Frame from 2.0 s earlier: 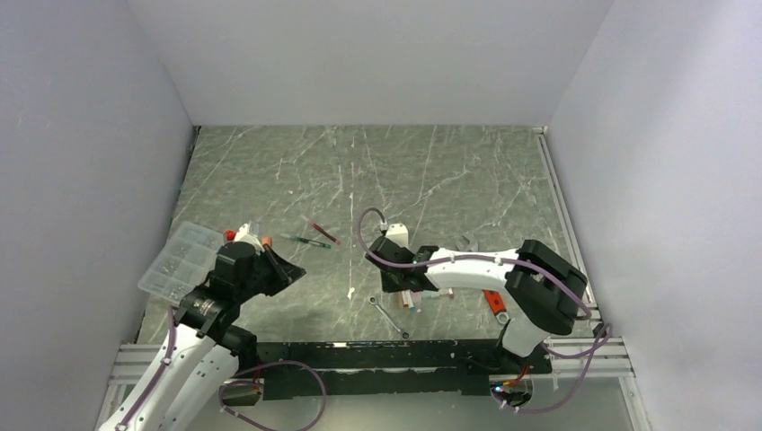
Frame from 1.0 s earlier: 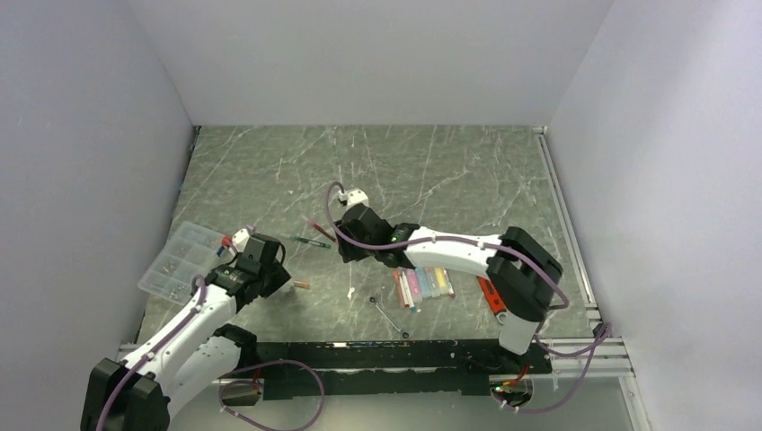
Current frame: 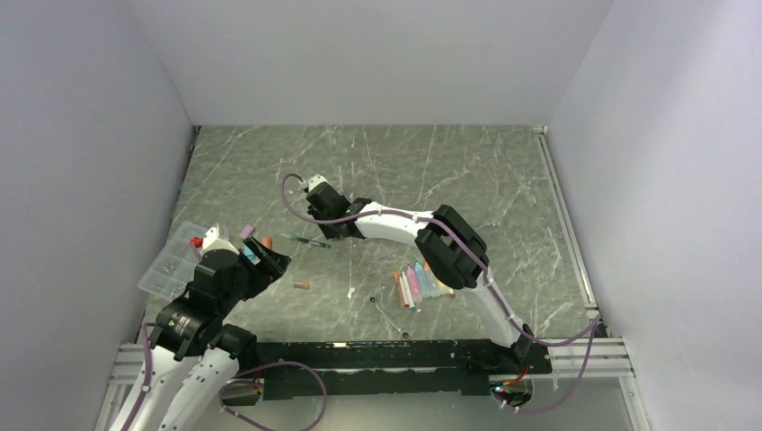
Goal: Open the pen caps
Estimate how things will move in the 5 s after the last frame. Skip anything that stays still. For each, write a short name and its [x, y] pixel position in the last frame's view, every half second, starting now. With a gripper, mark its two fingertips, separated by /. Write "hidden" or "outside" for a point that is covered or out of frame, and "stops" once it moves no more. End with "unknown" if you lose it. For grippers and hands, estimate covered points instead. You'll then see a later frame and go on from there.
red pen: hidden hidden [376, 242] [374, 244] [373, 246] [371, 249] [371, 250] [370, 250] [377, 259] [375, 262] hidden
clear cap of red pen: hidden hidden [367, 213] [364, 214] [365, 215] [364, 220] [363, 221] [363, 221] [371, 228] [368, 229] [353, 234]
robot's left gripper: [265, 274]/[287, 258] [276, 257]/[298, 244] [339, 214]/[349, 212] [363, 216]/[370, 220] [366, 216]/[370, 218] [367, 216]/[373, 218] [367, 217]/[371, 218] [372, 220]/[373, 220] [381, 224]/[381, 225] [376, 225]/[376, 225] [348, 169]/[348, 169]
robot's right gripper: [327, 231]/[331, 228] [358, 235]/[359, 235] [375, 242]/[376, 241] [374, 244]/[374, 243] [373, 244]/[373, 244] [371, 246]/[372, 246] [370, 249]/[371, 249] [364, 251]/[373, 245] [364, 250]/[366, 247] [361, 249]/[361, 248] [375, 256]/[375, 255]

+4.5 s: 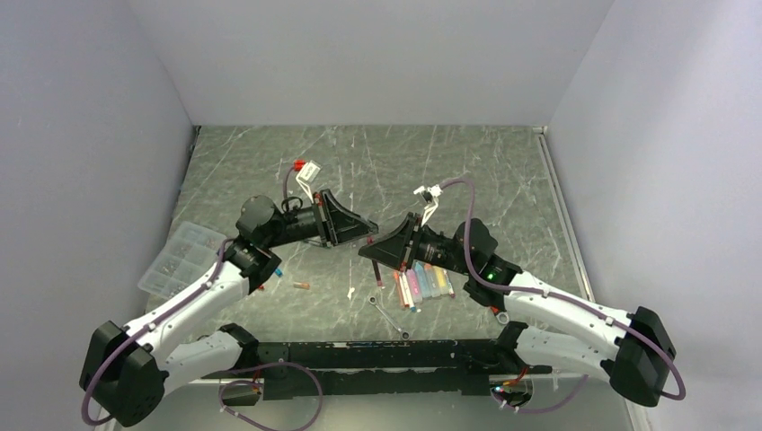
red pen: [375, 262] hidden hidden [409, 271] [393, 267] [389, 272] stops
clear cap of red pen: [368, 229] [352, 234] [336, 239] [330, 249] [329, 254] [330, 259] [328, 261] [326, 263] [312, 270] [286, 277] [286, 281]
robot's left gripper: [376, 225]/[376, 225] [348, 168]/[348, 168] [336, 229]/[336, 229] [329, 248]/[329, 247] [329, 253]/[329, 253] [329, 257]/[329, 257] [329, 258]/[329, 258] [327, 262]/[327, 262] [313, 268]/[313, 267] [284, 274]/[284, 273] [279, 278]/[288, 271]
robot's right gripper: [361, 249]/[361, 248] [376, 255]/[377, 254] [408, 257]/[410, 257] [401, 257]/[402, 257] [383, 258]/[385, 258] [379, 268]/[387, 267] [372, 264]/[379, 263] [374, 269]/[378, 269] [378, 273]/[384, 272] [335, 251]/[350, 245] [324, 248]/[339, 240]

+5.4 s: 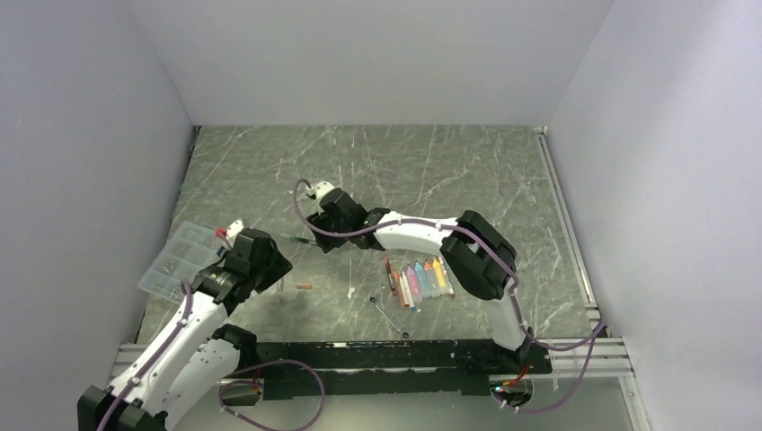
green pen: [311, 242] [311, 242] hidden hidden [361, 246] [362, 244] [361, 243] [361, 244] [365, 251] stops
clear cap of green pen: [289, 237] [289, 237] hidden hidden [344, 219] [349, 217] [353, 215] [354, 215] [359, 219] stops
robot's left gripper: [274, 276]/[289, 264] [259, 268]/[280, 252] [257, 269]/[278, 253] [273, 255]/[293, 242] [289, 212]/[312, 205] [339, 198]/[350, 200] [354, 210]/[358, 212] [359, 215]/[359, 215] [369, 223]/[369, 223] stops
robot's right gripper: [318, 243]/[333, 233] [310, 247]/[322, 235] [323, 240]/[323, 240] [357, 238]/[357, 237] [363, 227]/[363, 227] [365, 250]/[366, 250] [364, 247]/[365, 247] [356, 254]/[368, 245] [360, 247]/[367, 239] [355, 249]/[355, 248] [358, 243]/[359, 242]

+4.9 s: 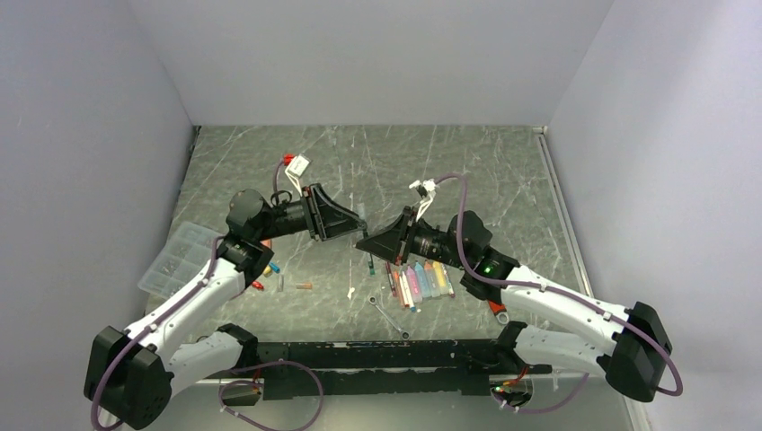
green pen: [368, 250] [369, 248] [367, 252] [368, 253] [371, 261] [374, 269] [441, 262] [446, 264] [454, 263] stops
clear cap of green pen: [362, 214] [364, 214] [362, 220] [362, 223] [351, 184] [339, 171] [331, 242] [328, 250] [328, 253] [329, 256] [324, 262]
robot's left gripper: [366, 220]/[366, 223] [367, 220]/[369, 221] [372, 220]/[375, 222] [374, 221]/[375, 222] [374, 220]/[374, 220] [342, 144]/[342, 144] [329, 243]/[330, 242] [327, 251]/[327, 251] [328, 253]/[329, 253] [329, 255]/[329, 255] [324, 260]/[325, 260]
robot's right gripper: [358, 243]/[358, 242] [359, 243]/[360, 243] [359, 246]/[359, 245] [358, 247]/[359, 246] [359, 245]/[360, 245] [378, 262]/[379, 261] [438, 253]/[440, 253] [439, 265]/[441, 265] [454, 258]/[456, 258] [450, 259]/[457, 259] [439, 262]/[458, 263]

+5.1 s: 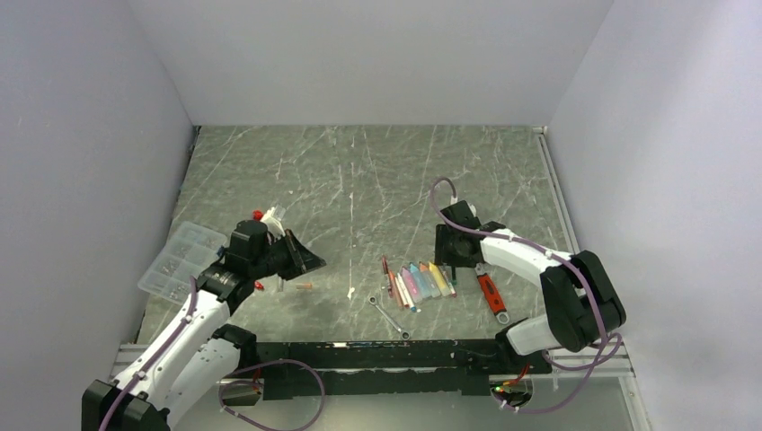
clear cap of green pen: [323, 263] [312, 267] [298, 264] stops
robot's left gripper: [322, 262]/[323, 262] [313, 266]/[313, 266] [295, 260]/[298, 258] [284, 264]/[308, 250] [272, 228]/[300, 209] [250, 227]/[280, 208] [242, 205]/[278, 202] [243, 214]/[276, 214] [243, 216]/[275, 216] [236, 213]/[268, 211] [236, 215]/[268, 212]
robot's right gripper: [438, 262]/[457, 264] [433, 252]/[452, 255] [432, 238]/[449, 240] [433, 239]/[453, 241] [448, 204]/[472, 214] [434, 205]/[459, 214] [445, 204]/[469, 213] [448, 215]/[472, 224] [443, 217]/[464, 225] [462, 176]/[495, 183] [490, 220]/[522, 231]

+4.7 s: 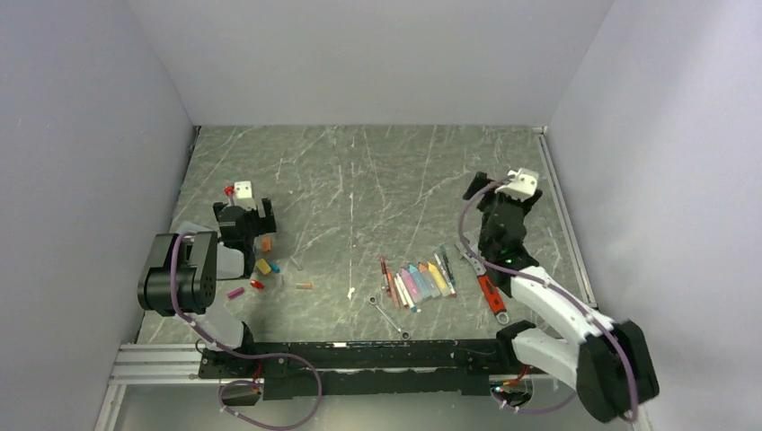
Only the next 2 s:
robot's right gripper: [479, 174]/[515, 185] [488, 213]/[522, 223] [494, 211]/[528, 220] [491, 207]/[524, 215] [490, 209]/[522, 216]

